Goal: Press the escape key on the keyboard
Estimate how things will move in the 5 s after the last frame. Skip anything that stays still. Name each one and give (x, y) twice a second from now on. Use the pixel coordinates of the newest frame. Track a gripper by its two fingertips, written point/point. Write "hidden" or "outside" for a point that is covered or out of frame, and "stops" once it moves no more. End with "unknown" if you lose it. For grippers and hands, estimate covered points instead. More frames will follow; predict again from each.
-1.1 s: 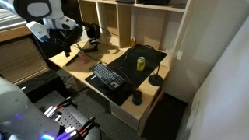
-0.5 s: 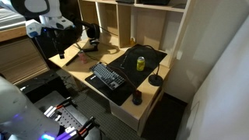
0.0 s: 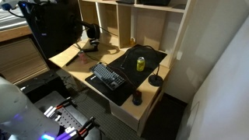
gripper: (47, 38)/(46, 30) (72, 44)/(73, 37) (76, 46)/(78, 39) (85, 50)/(89, 43) (86, 51)/(91, 44) (94, 54)/(99, 49) (95, 55)/(101, 50) (98, 59)/(104, 54) (98, 60)/(104, 55) (100, 61)/(106, 56) (101, 61)/(107, 56)

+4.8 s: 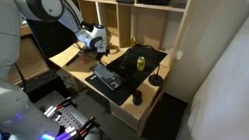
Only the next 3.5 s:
gripper: (100, 61)/(106, 56) (101, 61)/(107, 56) (101, 61)/(107, 56) (100, 63)/(106, 58) (100, 61)/(106, 56) (101, 61)/(106, 56) (103, 63)/(108, 58) (105, 57)/(110, 51)

